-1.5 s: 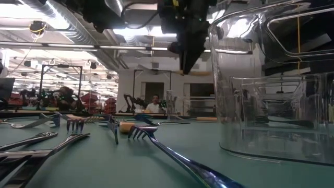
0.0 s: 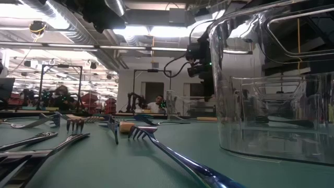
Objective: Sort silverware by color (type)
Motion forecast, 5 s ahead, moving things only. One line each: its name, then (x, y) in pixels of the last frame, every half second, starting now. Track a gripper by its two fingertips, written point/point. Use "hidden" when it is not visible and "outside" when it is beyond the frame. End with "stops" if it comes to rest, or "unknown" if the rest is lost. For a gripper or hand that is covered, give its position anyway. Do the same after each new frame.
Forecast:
wooden-handled fork: (210, 101) (207, 107) (204, 112) (201, 118) stops
robot's right gripper: (206, 101)/(206, 101) (208, 111)/(208, 111) (208, 111)/(208, 111) (208, 111)/(208, 111) (210, 107)/(211, 107) (194, 87)/(194, 87) (171, 78)/(170, 78) (162, 94)/(160, 94) (165, 118)/(162, 118) (166, 123)/(163, 122) (165, 124)/(163, 123)

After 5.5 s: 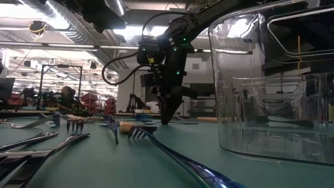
dark metal fork: (172, 123) (176, 107) (192, 63) (216, 41) (241, 41) (255, 56) (261, 84) (265, 98) (270, 111) (274, 122) (275, 123)
robot's right gripper: (163, 123)/(163, 123) (167, 103)/(167, 103) (184, 62)/(184, 62) (212, 35)/(212, 35) (236, 28)/(236, 28) (259, 52)/(259, 52) (258, 84)/(258, 84) (264, 99)/(264, 99) (271, 109)/(271, 109) stops

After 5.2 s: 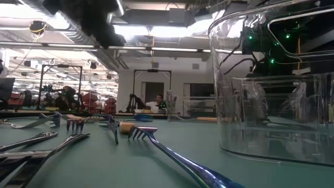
iridescent fork: (75, 124) (75, 124) (75, 124) (73, 124) (82, 122) (89, 107) (113, 68) (136, 34) (152, 10) (153, 4) (151, 3)
wooden-handled fork: (124, 126) (124, 126) (124, 126) (124, 126) (124, 126) (129, 125) (133, 124) stops
robot's left gripper: (122, 47)/(119, 43) (99, 85)/(91, 82) (85, 112)/(74, 112) (81, 129)/(69, 129) (77, 128)/(76, 128) (84, 113)/(83, 113) (119, 62)/(118, 62) (159, 16)/(159, 15) outside outside outside
robot's right gripper: (269, 109)/(274, 109) (269, 109)/(274, 109) (269, 109)/(274, 109) (270, 110)/(274, 110) (262, 102)/(266, 102) (244, 84)/(247, 84) (219, 68)/(221, 70) (198, 43)/(199, 46) (179, 20)/(179, 23) outside/(168, 3) outside

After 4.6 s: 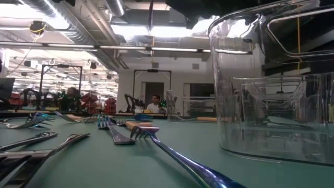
iridescent fork: (152, 3) (151, 3) (151, 3) (151, 3) (151, 3) (151, 2) (147, 1) (153, 1) (174, 7) hidden hidden
robot's left gripper: outside outside outside outside outside outside outside outside outside outside (162, 5)/(161, 3)
robot's right gripper: outside outside outside outside outside outside outside outside (172, 3)/(172, 3) (187, 4)/(187, 4) outside

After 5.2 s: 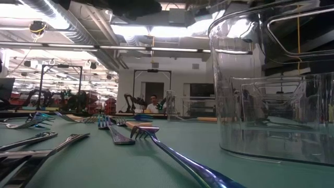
iridescent fork: hidden (284, 21) (293, 65) (295, 93) (302, 117) (308, 136) stops
robot's left gripper: (161, 10)/(160, 8) (159, 16)/(158, 14) (159, 17)/(157, 15) (158, 18)/(157, 16) (158, 17)/(157, 16) (158, 17)/(157, 16) (158, 19)/(156, 17) (154, 27)/(153, 25) (148, 51)/(149, 50) (118, 85)/(121, 85) (91, 96)/(95, 96)
robot's right gripper: outside (275, 18)/(275, 18) (294, 63)/(294, 63) (297, 92)/(297, 92) (298, 93)/(299, 94) (292, 90)/(304, 98) (285, 64)/(294, 72) (269, 18)/(274, 29) (237, 26)/(240, 34) (221, 48)/(223, 51) (218, 57)/(220, 59)

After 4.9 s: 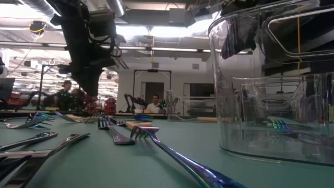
wooden-handled fork: (87, 119) (87, 119) (87, 119) (87, 119) (91, 114) (103, 103) (133, 84) (168, 63) (187, 65) (195, 82) (201, 95)
robot's left gripper: (92, 96)/(95, 96) (91, 103)/(94, 103) (89, 115)/(92, 116) (87, 121)/(90, 122) (88, 121)/(90, 121) (101, 106)/(102, 106) (152, 66)/(153, 66) (175, 50)/(176, 50) (201, 67)/(202, 67) (206, 91)/(207, 91) (206, 92)/(207, 92)
robot's right gripper: (218, 56)/(220, 58) (218, 57)/(220, 59) (218, 57)/(220, 59) (218, 57)/(220, 59) (218, 57)/(220, 59) (218, 57)/(220, 59) (218, 57)/(220, 59) (219, 48)/(221, 50) (221, 44)/(223, 46) stops

